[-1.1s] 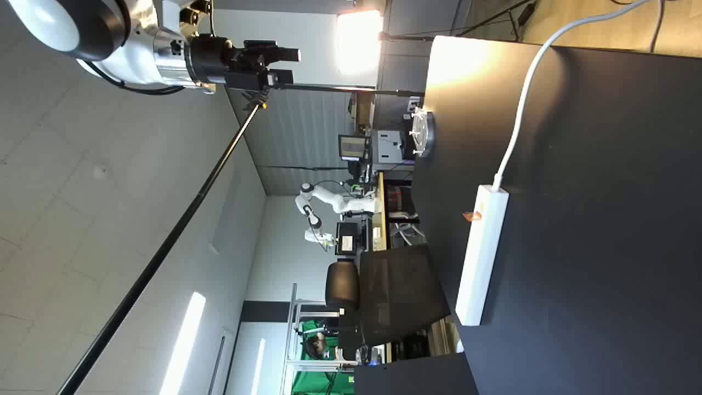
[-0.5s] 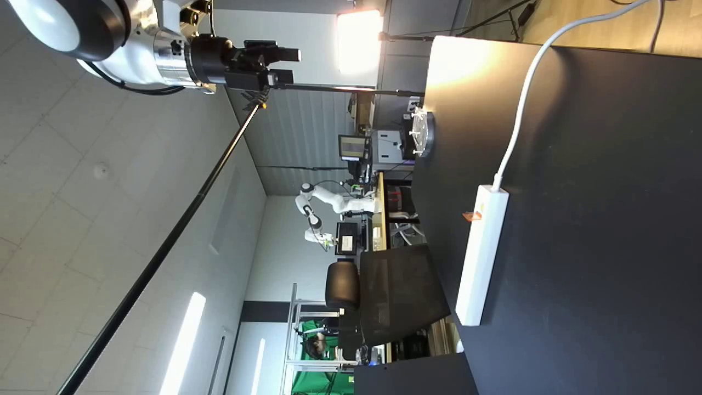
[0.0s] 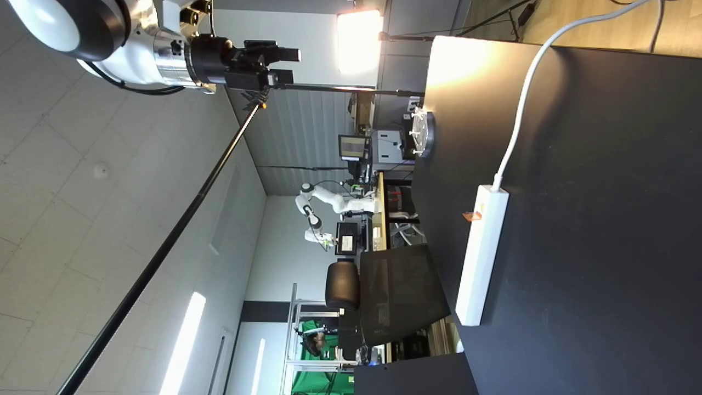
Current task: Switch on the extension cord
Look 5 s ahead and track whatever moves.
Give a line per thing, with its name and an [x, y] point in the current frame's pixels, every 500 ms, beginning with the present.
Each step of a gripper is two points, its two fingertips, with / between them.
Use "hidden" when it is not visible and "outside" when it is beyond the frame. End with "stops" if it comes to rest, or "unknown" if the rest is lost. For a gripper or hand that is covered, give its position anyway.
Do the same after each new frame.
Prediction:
black robot gripper: [298, 55]/[292, 77] [312, 81]/[305, 101] [371, 143]/[366, 157] [412, 173]/[408, 181] [453, 203]/[450, 204] [464, 212]/[461, 212] [464, 212]/[461, 212] [466, 207]/[463, 207] [470, 207]/[467, 207] [475, 209]/[472, 209] [478, 211]/[474, 211]

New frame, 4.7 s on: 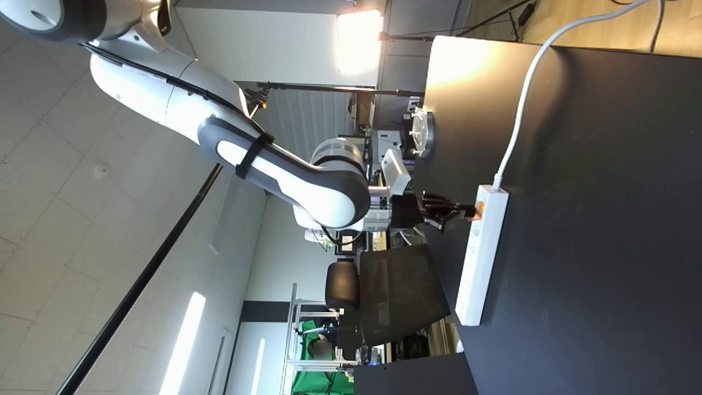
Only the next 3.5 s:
black robot gripper: [477, 211]/[474, 211] [478, 211]/[475, 211] [480, 211]/[476, 211] [481, 211]/[477, 210] [483, 208]/[480, 208] [484, 207]/[480, 207] [466, 211]/[463, 210] [434, 217]/[431, 216]

